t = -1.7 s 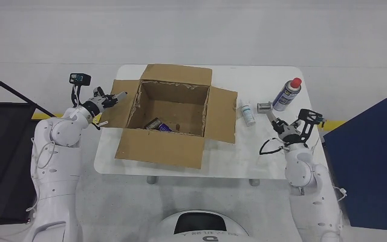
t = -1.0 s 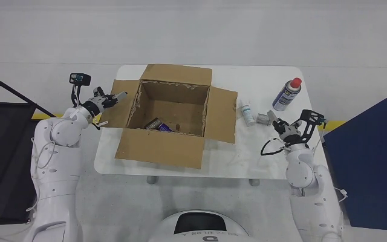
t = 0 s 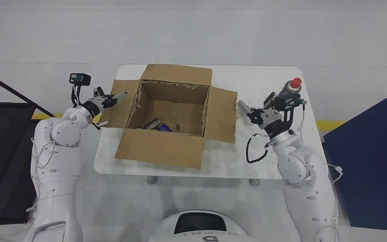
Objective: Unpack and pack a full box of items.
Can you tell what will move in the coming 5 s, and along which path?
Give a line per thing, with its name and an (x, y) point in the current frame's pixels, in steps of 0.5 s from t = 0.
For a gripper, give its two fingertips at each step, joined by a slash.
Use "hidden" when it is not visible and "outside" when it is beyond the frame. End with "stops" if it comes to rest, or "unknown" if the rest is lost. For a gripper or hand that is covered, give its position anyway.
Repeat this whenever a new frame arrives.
silver metal spool: hidden (265, 108) (265, 113) (264, 119) (264, 120) (265, 113) (265, 113) (265, 115) (264, 119) (265, 118) (265, 112)
robot's right gripper: (237, 102)/(268, 94) (223, 103)/(252, 92) (165, 118)/(180, 87) (160, 130)/(172, 101) (151, 136)/(162, 107) (151, 136)/(161, 108) (154, 134)/(162, 111) (159, 119)/(167, 106) (155, 121)/(169, 97) (154, 128)/(168, 104) (160, 136)/(175, 113)

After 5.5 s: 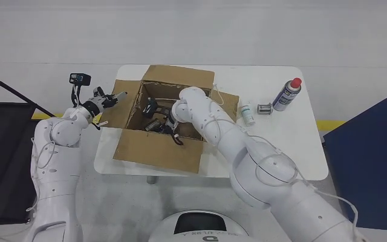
silver metal spool: (265, 109) (265, 113) (265, 113) (265, 114) (265, 112) (265, 110) (265, 115) (264, 119) (265, 118) (265, 112) (265, 111)
small blue spray can: (167, 131) (167, 131) (167, 131) (167, 131) (167, 131) (167, 131) (173, 125) (181, 116) (184, 113) (181, 113) (180, 113)
dark metal cylinder: (153, 126) (153, 126) (153, 126) (153, 126) (153, 126) (154, 126) (152, 125) (153, 126) (157, 129) (160, 131) (161, 131)
robot's right gripper: (161, 136)/(169, 119) (163, 136)/(169, 123) (163, 136)/(169, 124) (161, 132)/(171, 111) (160, 137)/(171, 110) (165, 136)/(170, 122) (169, 123)/(169, 123) (170, 111)/(170, 111) (172, 117)/(181, 103) (176, 119)/(190, 102) (180, 122)/(189, 110)

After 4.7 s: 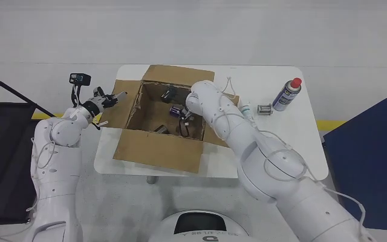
silver metal spool: (265, 110) (265, 113) (265, 117) (264, 119) (265, 113) (265, 110) (265, 114) (264, 120) (265, 116) (265, 112) (265, 112)
small blue spray can: (180, 113) (179, 112) (176, 112) (170, 113) (167, 111) (160, 103) (155, 101) (177, 93) (233, 103) (252, 109) (277, 124)
robot's right gripper: (179, 118)/(188, 106) (181, 122)/(189, 110) (184, 120)/(189, 114) (174, 118)/(177, 112) (167, 112)/(170, 106) (163, 109)/(167, 103) (159, 107)/(163, 101) (180, 101)/(185, 95) (234, 106)/(242, 103) (248, 118)/(255, 117) (268, 128)/(275, 128)

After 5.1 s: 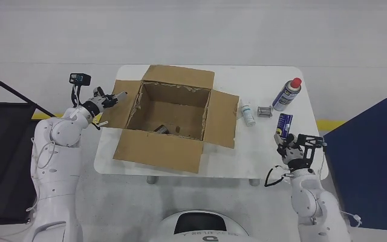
small blue spray can: (284, 127) (284, 130) (282, 129) (280, 126) stops
robot's right gripper: (279, 133)/(285, 134) (281, 136)/(288, 138) (279, 134)/(286, 136) (278, 131)/(285, 133) (275, 129)/(281, 130) (271, 128)/(283, 131) (270, 128)/(286, 132) (268, 128)/(290, 134) (264, 123)/(296, 130) (257, 128)/(289, 128) (222, 121)/(249, 104)

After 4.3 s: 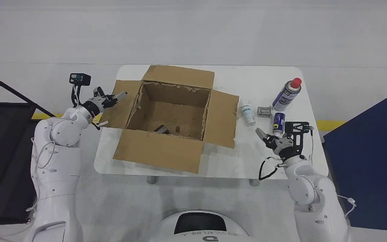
robot's right gripper: (255, 128)/(286, 128) (252, 120)/(280, 116) (213, 121)/(239, 101) (179, 128)/(200, 101) (164, 124)/(185, 96) (159, 130)/(174, 101) (158, 124)/(175, 96) (158, 124)/(175, 96) (156, 128)/(172, 104) (153, 139)/(168, 115) (154, 138)/(167, 119)

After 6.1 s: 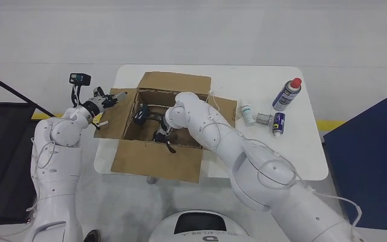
dark metal cylinder: (158, 140) (160, 140) (155, 136) (154, 133) (164, 133) (175, 133) (170, 133) (169, 131) (172, 125) (176, 114) (181, 104)
robot's right gripper: (150, 149)/(163, 124) (155, 148)/(170, 125) (157, 138)/(164, 128) (153, 130)/(160, 120) (162, 123)/(164, 120) (181, 123)/(182, 122) (163, 139)/(181, 116) (161, 137)/(177, 117) (160, 132)/(171, 119) (151, 126)/(162, 111) (172, 110)/(189, 96)

